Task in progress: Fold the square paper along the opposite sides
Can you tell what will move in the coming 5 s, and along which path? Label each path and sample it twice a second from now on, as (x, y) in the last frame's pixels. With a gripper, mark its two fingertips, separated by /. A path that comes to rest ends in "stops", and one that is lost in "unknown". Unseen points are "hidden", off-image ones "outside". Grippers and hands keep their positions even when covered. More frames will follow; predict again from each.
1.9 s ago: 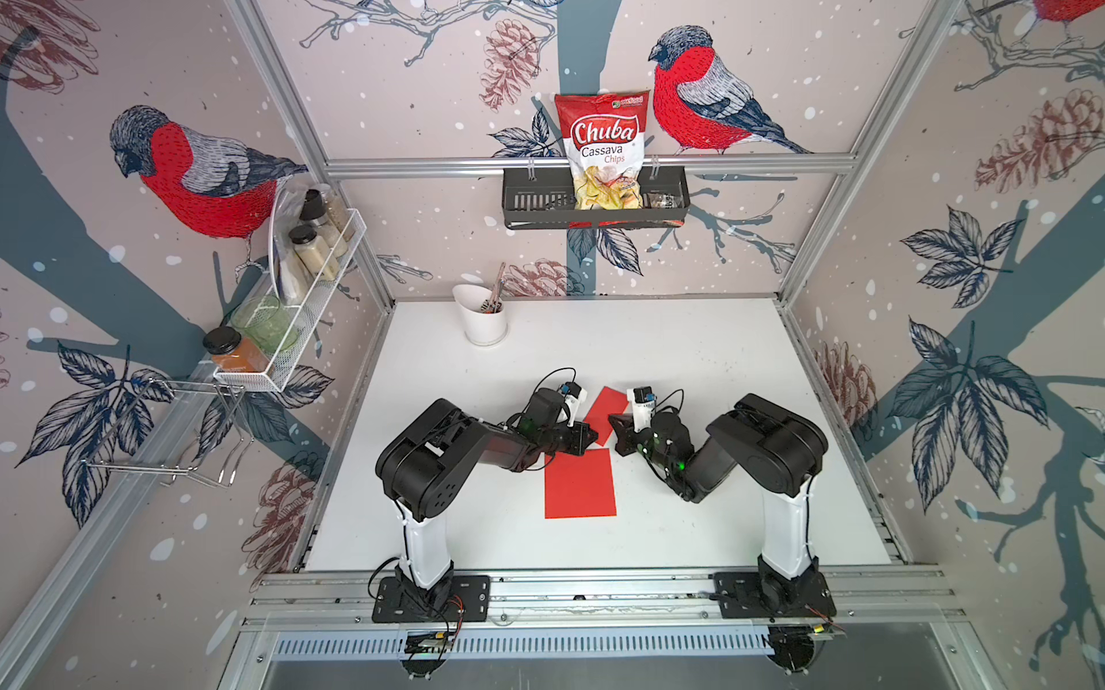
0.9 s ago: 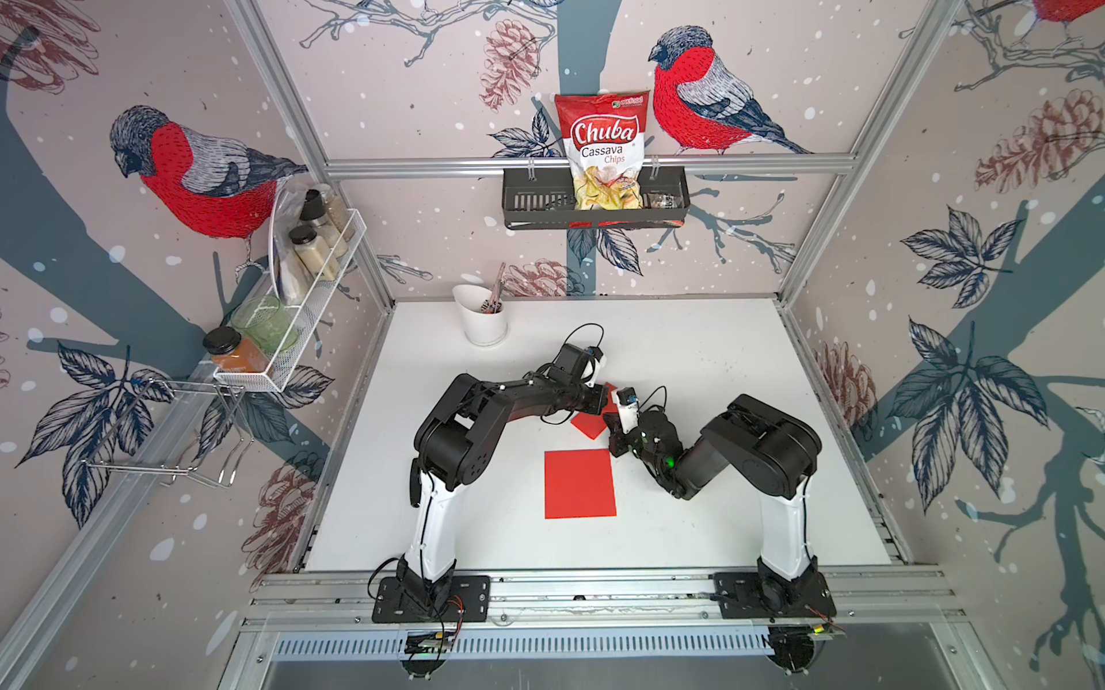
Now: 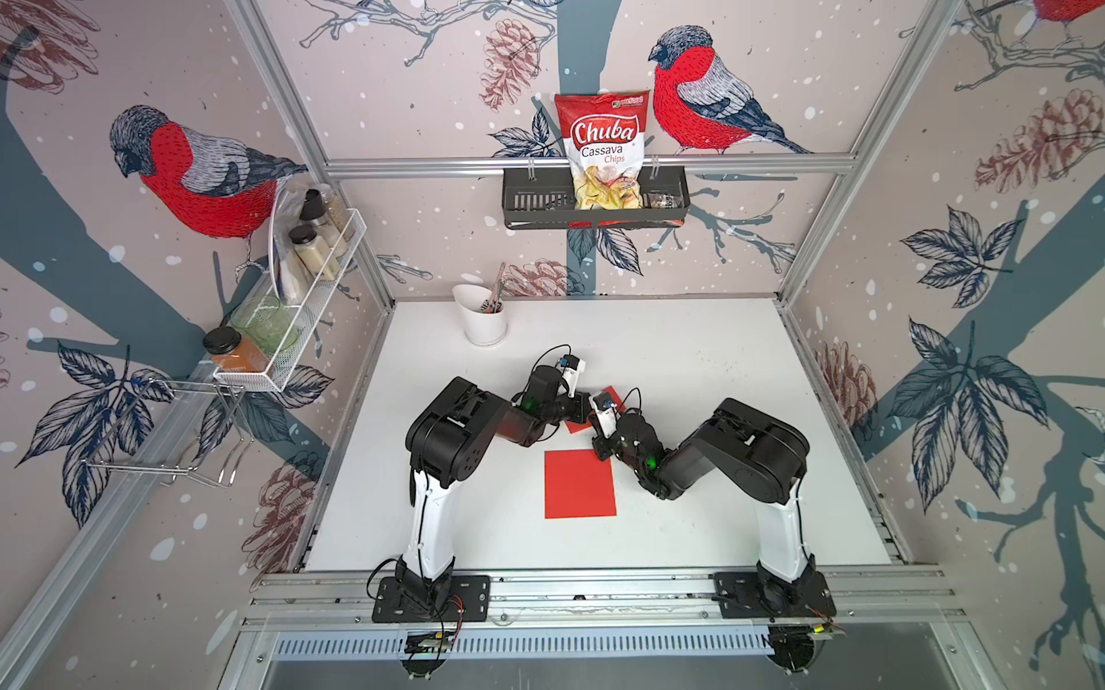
robot's left gripper: (596, 406)/(596, 406) (592, 405)/(592, 405) (585, 400)/(587, 401) (594, 395)/(594, 395) (580, 389)/(581, 389) (578, 375)/(578, 375) (593, 364)/(593, 364) (608, 398)/(608, 398) (591, 412)/(591, 412) stops
robot's right gripper: (590, 420)/(591, 419) (584, 424)/(585, 423) (595, 409)/(596, 408) (610, 405)/(611, 405) (627, 399)/(628, 399) (624, 407)/(624, 407) (594, 390)/(595, 390) (614, 397)/(615, 397) (607, 400)/(608, 400) (594, 402)/(595, 402) (592, 409)/(593, 409)

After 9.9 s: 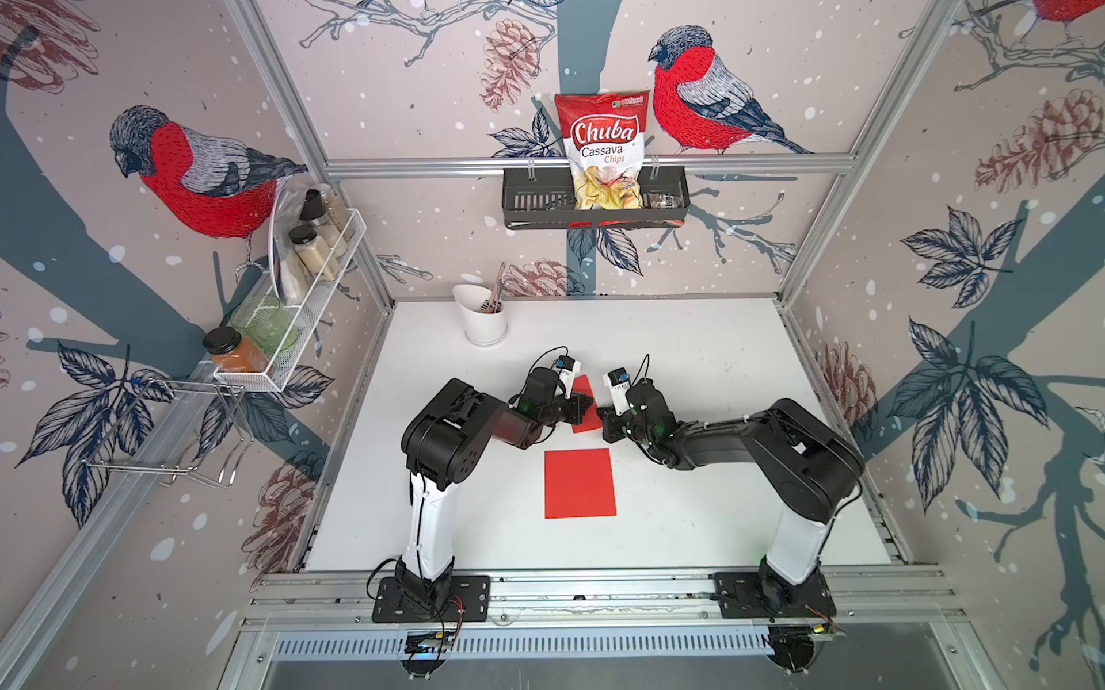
folded red paper: (582, 404) (580, 404) (587, 407) (594, 410) (603, 410) (605, 396) (603, 368) (609, 358) stops
robot's left gripper: (590, 404)/(590, 404) (590, 403)/(590, 403) (589, 402)/(589, 402) (590, 398)/(590, 398) (590, 397)/(590, 397) (585, 395)/(585, 395) (574, 390)/(574, 390) (570, 391)/(570, 391) (570, 386)/(570, 386) (586, 370)/(587, 371) (627, 352)/(628, 352)
robot's right gripper: (597, 411)/(598, 411) (599, 419)/(599, 419) (606, 424)/(607, 424) (613, 428)/(614, 428) (619, 433)/(626, 431) (619, 417)/(623, 417) (612, 386)/(617, 386) (605, 371)/(625, 371) (601, 353)/(624, 352) (623, 348)/(631, 348) (647, 353)/(648, 353)

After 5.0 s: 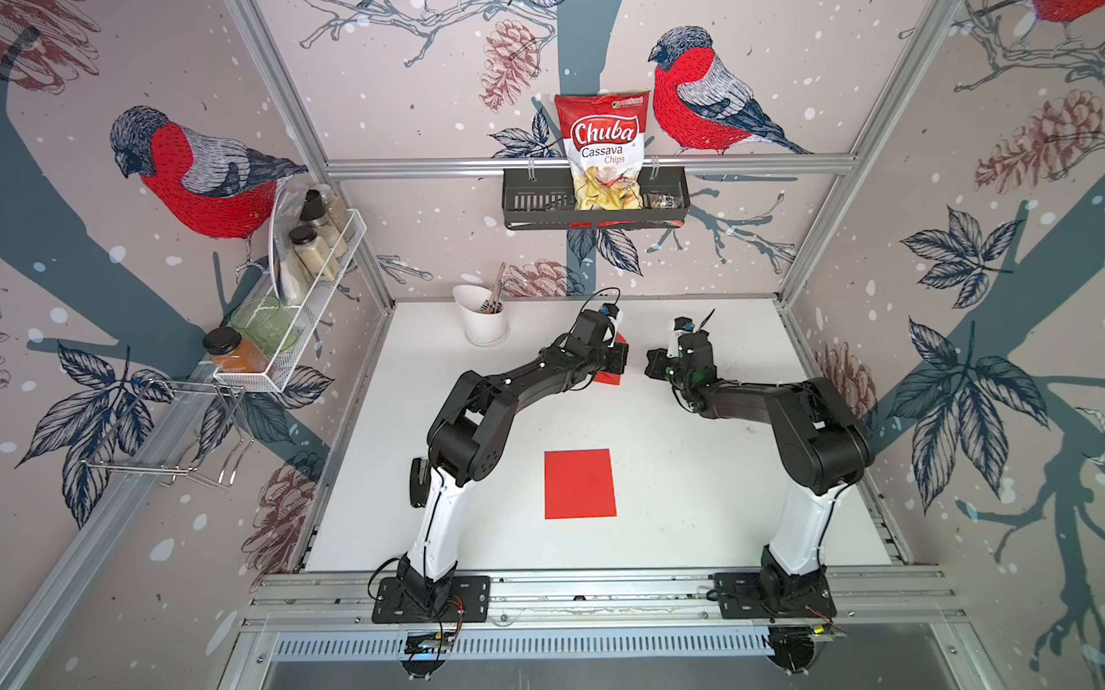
square red paper: (580, 483) (580, 483) (580, 483) (580, 483) (573, 475) (576, 454) (583, 418) (591, 400) (591, 397) (599, 384) (611, 364)
robot's left gripper: (627, 352)/(628, 352) (615, 376)/(616, 376) (565, 424)/(575, 425) (540, 468)/(562, 466) (551, 460)/(574, 458) (556, 455)/(562, 454) (565, 384)/(569, 384) (575, 380)/(578, 381) (574, 381)/(577, 382) (560, 372)/(572, 373) (568, 378)/(576, 380)
robot's right gripper: (647, 353)/(649, 353) (643, 348)/(644, 348) (617, 443)/(635, 440) (598, 485)/(615, 476) (582, 482)/(597, 471) (594, 458)/(611, 449) (625, 402)/(637, 402) (617, 394)/(623, 393) (612, 401)/(613, 401) (619, 375)/(619, 375) (626, 366)/(626, 366)

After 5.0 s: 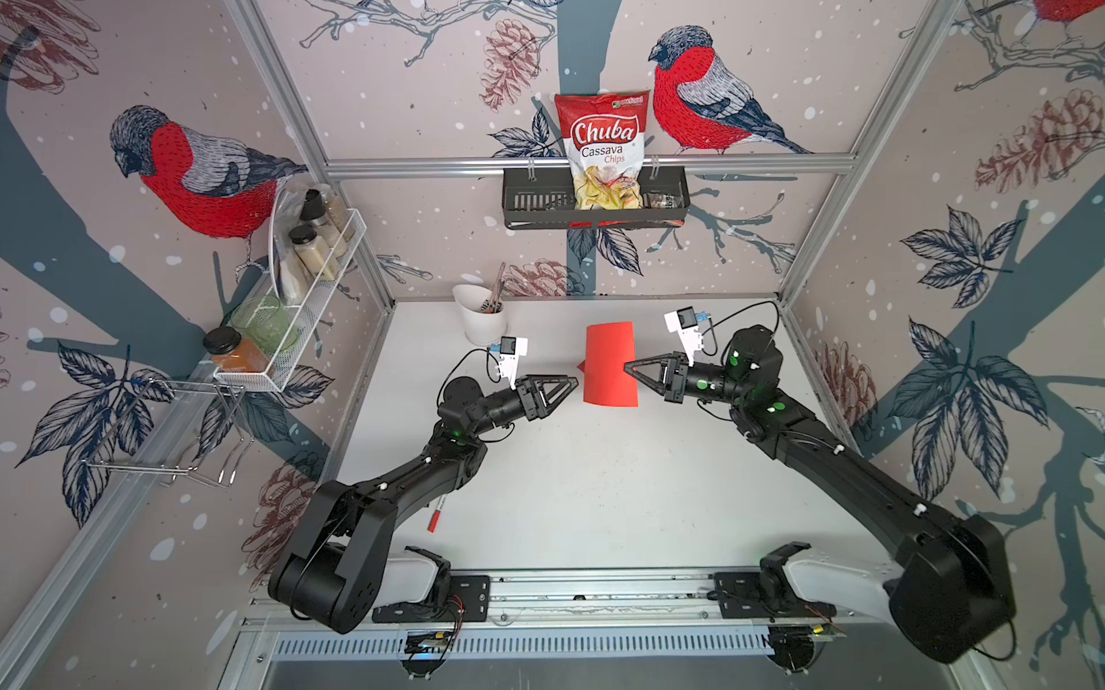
square red paper: (611, 364) (603, 369) (587, 374) (592, 378) (593, 379) (593, 379) (589, 378) (578, 370) (603, 363) (595, 368) (577, 378)
robot's right gripper: (626, 366)/(626, 366) (618, 372)/(618, 372) (620, 373)/(620, 373) (623, 376)/(623, 376) (623, 378)/(624, 378) (624, 378)/(625, 378) (626, 377)/(628, 375) (637, 369)/(645, 369) (608, 364)/(613, 361) (610, 380)/(610, 371) (599, 390)/(594, 375)

